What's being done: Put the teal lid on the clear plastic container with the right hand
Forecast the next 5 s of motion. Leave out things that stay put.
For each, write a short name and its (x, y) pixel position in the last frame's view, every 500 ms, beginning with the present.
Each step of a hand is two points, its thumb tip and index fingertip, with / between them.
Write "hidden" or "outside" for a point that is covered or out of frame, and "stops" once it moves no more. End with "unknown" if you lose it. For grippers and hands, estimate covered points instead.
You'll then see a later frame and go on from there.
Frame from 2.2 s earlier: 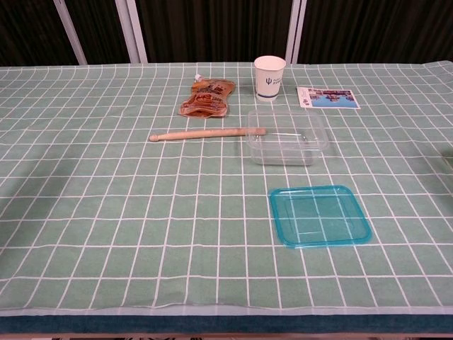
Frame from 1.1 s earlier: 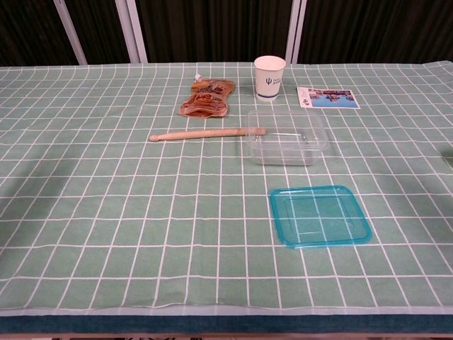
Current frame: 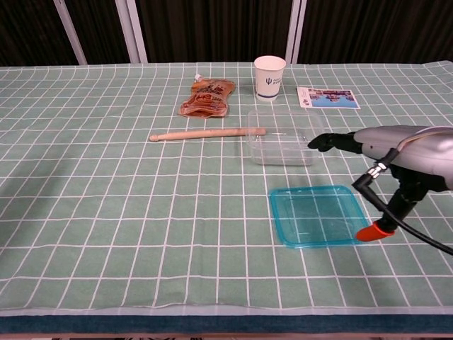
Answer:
right robot hand: (357, 237)/(309, 146) (326, 231)/(282, 149) (322, 238)/(277, 161) (325, 241)/(281, 166) (329, 243)/(286, 169) (329, 245)/(286, 171) stops

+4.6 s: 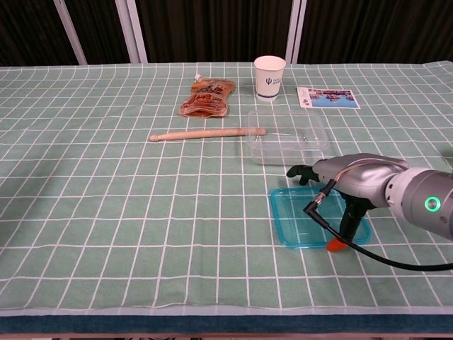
teal plastic lid: (319, 216) (319, 216) (319, 216) (317, 216) (315, 214) (321, 204) (345, 184) (385, 151) (380, 111) (341, 98) (310, 103)
right robot hand: (328, 248)/(287, 175) (327, 248)/(287, 173) (326, 248)/(286, 173) (324, 248)/(285, 173) (320, 245)/(283, 169) (327, 235)/(289, 158) (353, 217)/(313, 136) (396, 185)/(350, 102) (390, 139)/(344, 66) (347, 122)/(309, 58) (314, 124)/(281, 67)

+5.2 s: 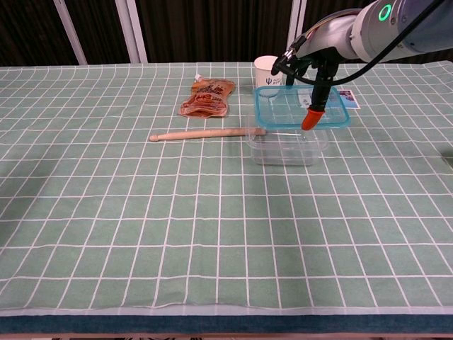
teal plastic lid: (301, 107) (290, 110) (282, 115) (279, 117) (282, 123) (284, 123) stops
right robot hand: (304, 128)/(273, 72) (290, 131)/(265, 76) (282, 136)/(257, 80) (280, 138)/(254, 83) (284, 143)/(258, 90) (285, 144)/(260, 91) stops

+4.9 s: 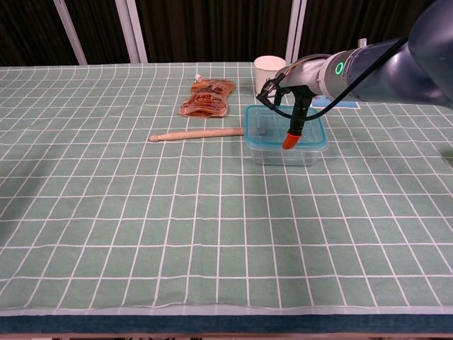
right robot hand: (285, 147)/(260, 93) (286, 146)/(262, 93) (288, 146)/(264, 92) (290, 142)/(265, 89) (300, 123)/(279, 73) (319, 98)/(316, 97) (323, 109)/(322, 107) (311, 120)/(313, 119) (304, 130)/(306, 128) (306, 135)/(309, 132) (306, 140)/(309, 136)

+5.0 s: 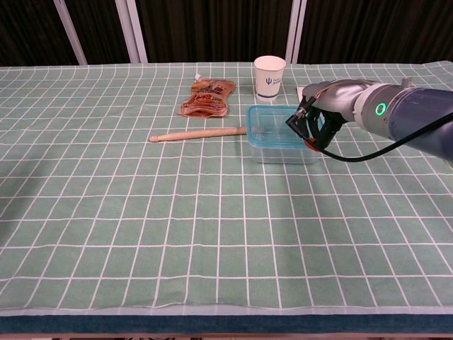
right robot hand: (306, 140)/(309, 136) (305, 139)/(307, 137) (299, 124)/(303, 123) (304, 89)/(306, 88) (295, 86)/(297, 85) (290, 101)/(292, 99) (290, 111)/(291, 108) (290, 115)/(291, 111) (290, 117)/(291, 113) (288, 113)/(289, 109) (278, 91)/(279, 89)

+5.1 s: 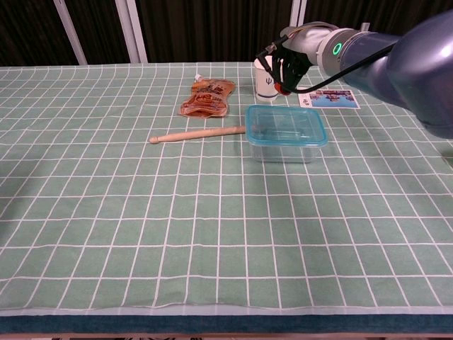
right robot hand: (275, 86)/(277, 84) (257, 92)/(258, 89) (254, 101)/(254, 98) (256, 105)/(256, 102) (259, 109)/(259, 106) (261, 111)/(262, 108) (261, 112)/(262, 109) (261, 114)/(262, 111) (260, 117)/(261, 113) (258, 118)/(260, 115) (257, 120)/(258, 117)

